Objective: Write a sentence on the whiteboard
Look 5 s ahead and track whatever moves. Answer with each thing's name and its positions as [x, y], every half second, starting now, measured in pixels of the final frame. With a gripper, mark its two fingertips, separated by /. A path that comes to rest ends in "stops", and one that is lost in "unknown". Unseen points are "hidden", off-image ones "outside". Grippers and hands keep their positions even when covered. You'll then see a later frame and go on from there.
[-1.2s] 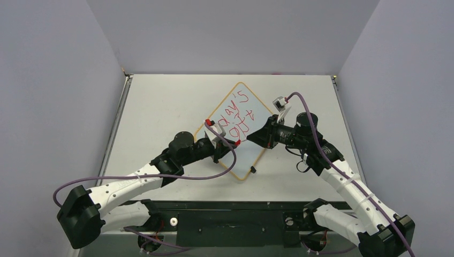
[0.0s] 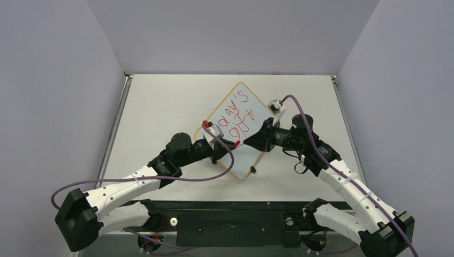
white marker pen: [255, 140] [256, 136] [256, 136] [256, 136] [256, 136] [255, 137] [255, 138] [252, 142] [247, 144] [243, 142] [242, 138]
robot's left gripper: [235, 144]/[235, 145] [235, 144]/[236, 145] [235, 144]/[236, 146] [235, 144]/[236, 146] [235, 145]/[236, 146] [235, 145]/[236, 146] [236, 146]/[236, 147] [234, 150]/[235, 151] [232, 152]/[233, 153] [226, 149]/[227, 150] [226, 145]/[227, 146]
robot's right gripper: [244, 141]/[246, 140] [246, 136]/[248, 135] [248, 136]/[249, 135] [247, 137]/[249, 136] [247, 137]/[248, 136] [246, 138]/[247, 137] [244, 140]/[245, 139] [240, 145]/[241, 144] [235, 148]/[236, 147] [228, 145]/[230, 144] [228, 142]/[230, 142]

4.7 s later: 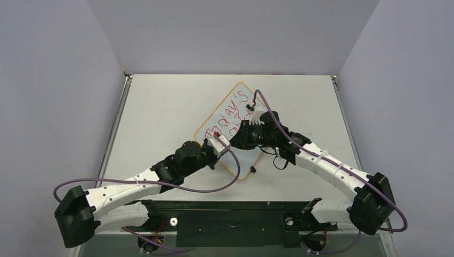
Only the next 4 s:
white marker pen: [242, 141] [243, 136] [275, 133] [301, 140] [306, 148] [305, 150] [302, 152] stops
red marker cap: hidden hidden [279, 128] [288, 133] hidden [294, 146] [292, 145] stops
robot's left gripper: [226, 148]/[227, 149] [227, 140]/[230, 144] [229, 127]/[239, 139] [206, 117]/[220, 123] [186, 114]/[208, 117] [186, 115]/[208, 118] [188, 116]/[209, 119] [186, 117]/[207, 121] [177, 124]/[198, 126]
robot's right gripper: [228, 144]/[229, 144] [229, 139]/[231, 139] [256, 129]/[258, 129] [300, 138]/[302, 139] [301, 140]/[303, 142] [297, 137]/[306, 144] [302, 131]/[318, 143] [303, 121]/[321, 132] [300, 122]/[316, 130]

